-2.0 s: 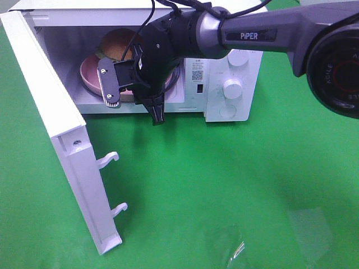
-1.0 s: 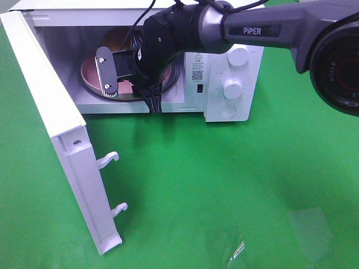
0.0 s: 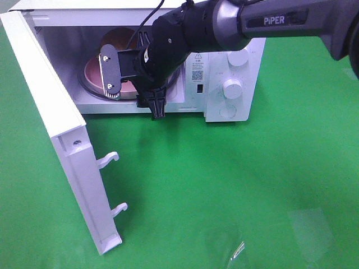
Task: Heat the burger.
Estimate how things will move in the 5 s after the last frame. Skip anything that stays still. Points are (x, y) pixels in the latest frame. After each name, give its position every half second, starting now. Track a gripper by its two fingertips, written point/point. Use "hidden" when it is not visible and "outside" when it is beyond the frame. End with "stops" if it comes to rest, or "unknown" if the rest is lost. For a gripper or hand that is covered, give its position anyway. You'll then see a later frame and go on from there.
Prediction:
right gripper: (136, 71)/(140, 104) (139, 73)/(144, 109) (144, 73)/(149, 111) (161, 83)/(163, 115) (194, 108)/(188, 123) (227, 134)/(212, 131) (270, 148)/(252, 135) (327, 145)/(313, 135) outside outside outside

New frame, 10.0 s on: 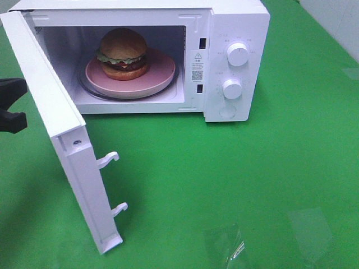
white microwave door: (61, 124) (100, 96) (114, 75) (114, 71) (114, 68) stops
left gripper: (25, 82)/(26, 88) (57, 75)/(59, 81) (90, 71)/(91, 77) (124, 63)/(126, 68) (164, 65)/(166, 71) (180, 64)/(181, 69) (177, 65)/(179, 70) (174, 101)/(176, 106) (138, 123)/(140, 127) (80, 120)/(83, 124) (45, 119)/(48, 122)

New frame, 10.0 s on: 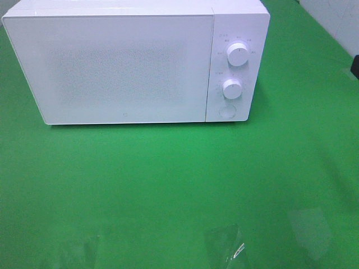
right gripper: outside outside (346, 68)/(305, 62) (292, 89)/(254, 85) (261, 89)/(226, 87) (250, 86)/(215, 85) (246, 88)/(211, 87) (245, 90)/(210, 91) (241, 90)/(217, 90) (239, 90)/(222, 89) (239, 93)/(224, 85)

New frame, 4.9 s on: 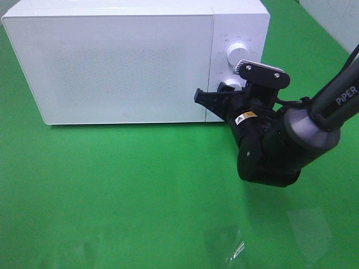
right gripper: (240, 92)/(223, 86) (234, 97)/(227, 82) (230, 97)/(232, 80) (229, 97)/(233, 80) (229, 96)/(233, 80) (230, 100)/(233, 75) (234, 109)/(228, 77) (240, 119)/(225, 96) (241, 122)/(227, 109) outside outside

